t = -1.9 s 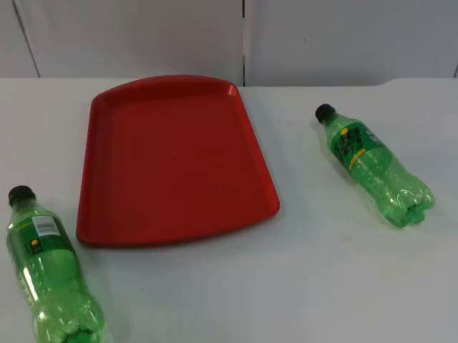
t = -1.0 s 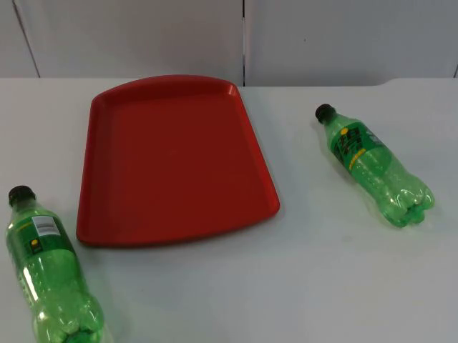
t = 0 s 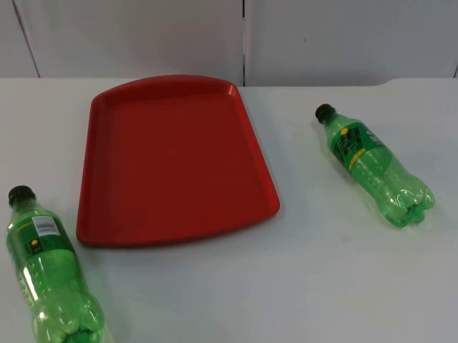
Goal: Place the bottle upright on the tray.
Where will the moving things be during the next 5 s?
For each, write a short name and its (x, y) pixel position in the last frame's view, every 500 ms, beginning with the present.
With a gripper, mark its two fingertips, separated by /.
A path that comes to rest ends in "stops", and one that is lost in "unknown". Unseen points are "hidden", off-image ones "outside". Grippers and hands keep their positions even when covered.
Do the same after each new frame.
robot's left gripper: outside outside outside outside outside outside outside outside outside outside/(26, 135) outside/(47, 182)

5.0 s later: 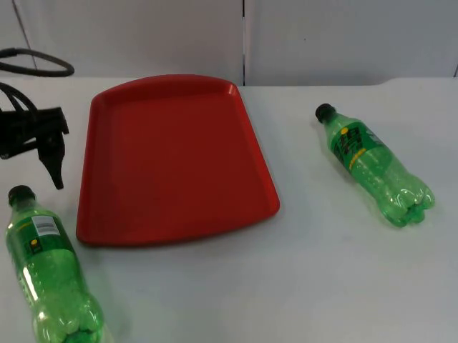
green plastic soda bottle: (52, 272) (52, 272) (52, 272) (52, 272) (52, 272) (52, 272) (52, 272) (50, 273) (43, 272) (47, 232) (53, 176)
robot's left gripper: outside/(47, 182) outside/(68, 208) outside/(74, 215) (2, 248)/(77, 223) outside/(65, 221) outside/(67, 233) outside/(67, 233) outside/(59, 244) outside/(64, 246) (9, 257)/(53, 241) (15, 142)/(57, 124)

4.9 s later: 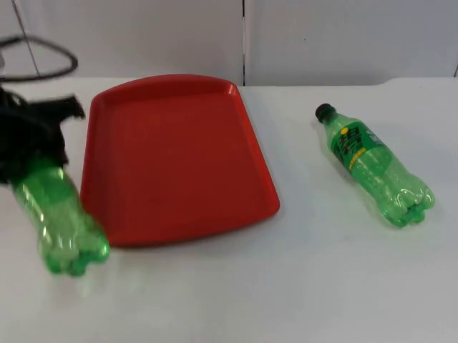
green plastic soda bottle: (50, 200) (64, 82) (83, 10) (111, 19) (130, 41) (130, 54) (133, 67) (136, 70) (133, 71) (130, 73) (128, 75)
robot's left gripper: (14, 175)/(57, 157) outside outside outside outside (114, 10)/(146, 19) (118, 29)/(149, 38) (124, 33)/(154, 43) (121, 45)/(158, 55) (119, 79)/(155, 87) (116, 105)/(152, 110)

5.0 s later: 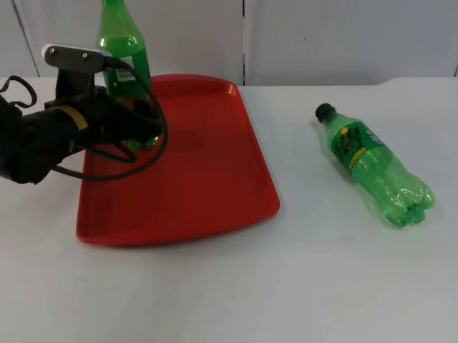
robot's left gripper: (116, 105)/(152, 110) (101, 119)/(140, 124) (71, 99)/(114, 95) outside outside stops

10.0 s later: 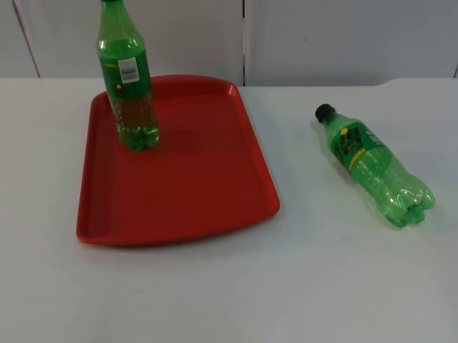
green plastic soda bottle: (375, 166) (375, 166) (375, 166) (375, 166) (375, 166) (375, 166) (375, 166) (375, 165) (380, 168) (380, 102) (323, 51)
robot's right gripper: outside outside outside (429, 35)/outside (362, 96)/(419, 86) (334, 134)/(387, 123) (326, 153)/(376, 144) (329, 158)/(367, 152) (337, 162)/(367, 156) (338, 99)/(370, 94) outside

